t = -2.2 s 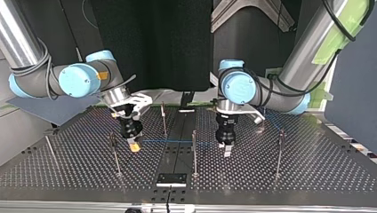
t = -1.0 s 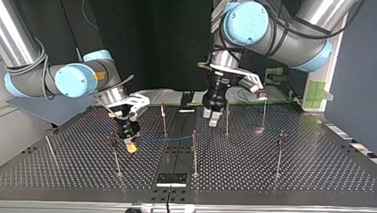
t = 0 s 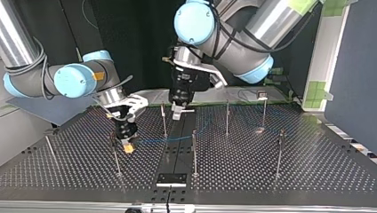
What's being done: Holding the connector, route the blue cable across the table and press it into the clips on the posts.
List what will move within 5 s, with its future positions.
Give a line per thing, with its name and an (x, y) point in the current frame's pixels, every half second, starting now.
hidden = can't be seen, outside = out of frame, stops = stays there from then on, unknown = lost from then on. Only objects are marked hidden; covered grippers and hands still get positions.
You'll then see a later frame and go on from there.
robot's left gripper: (174, 112) (172, 122) (173, 126) (171, 134) (173, 142) (173, 146) (175, 138) (177, 121) (177, 110) (178, 103) (181, 94)
robot's right gripper: (132, 144) (133, 144) (134, 144) (134, 144) (133, 144) (133, 144) (135, 141) (138, 126) (139, 115) (136, 110) (140, 106)

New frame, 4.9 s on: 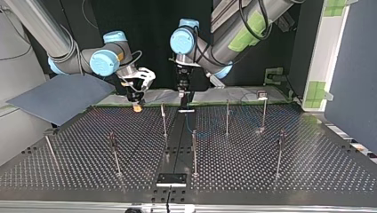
blue cable with connector: (210, 116) (209, 116) (208, 116) (207, 116) (207, 116) (207, 116) (207, 116) (207, 116) (205, 117) (204, 117) (202, 117)
robot's left gripper: (181, 94) (176, 97) (172, 108) (174, 108) (177, 109) (174, 97) (168, 99) (177, 111) (177, 120) (182, 119) (178, 109)
robot's right gripper: (139, 105) (142, 104) (139, 106) (137, 107) (138, 109) (139, 108) (139, 106) (136, 109) (133, 110) (128, 112) (124, 111)

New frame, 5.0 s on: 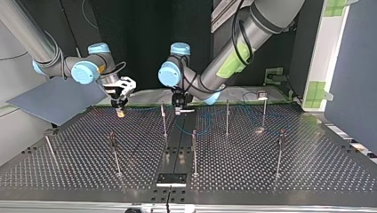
blue cable with connector: (202, 117) (201, 117) (201, 117) (201, 117) (201, 117) (201, 117) (201, 117) (200, 117) (199, 117) (195, 118) (192, 119)
robot's left gripper: (178, 109) (171, 96) (149, 91) (146, 96) (144, 100) (142, 112) (145, 111) (150, 110) (147, 108) (148, 111) (138, 119)
robot's right gripper: (124, 111) (121, 111) (120, 111) (120, 111) (120, 111) (121, 111) (121, 111) (119, 112) (115, 117) (106, 124) (102, 126)

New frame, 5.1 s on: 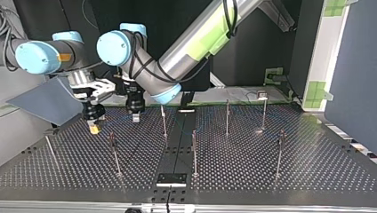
blue cable with connector: (191, 119) (187, 121) (184, 122) (182, 123) stops
robot's left gripper: (136, 120) (134, 121) (133, 128) (133, 134) (130, 136) (135, 143) (136, 145) (138, 135) (140, 125) (132, 125) (135, 128)
robot's right gripper: (99, 127) (94, 128) (88, 135) (83, 139) (78, 139) (78, 139) (73, 140) (72, 140) (73, 140) stops

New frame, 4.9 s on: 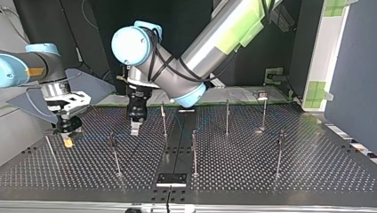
robot's left gripper: (134, 128) (144, 130) (158, 128) (167, 121) (174, 110) (181, 97) (187, 83) (194, 70) (201, 57) stops

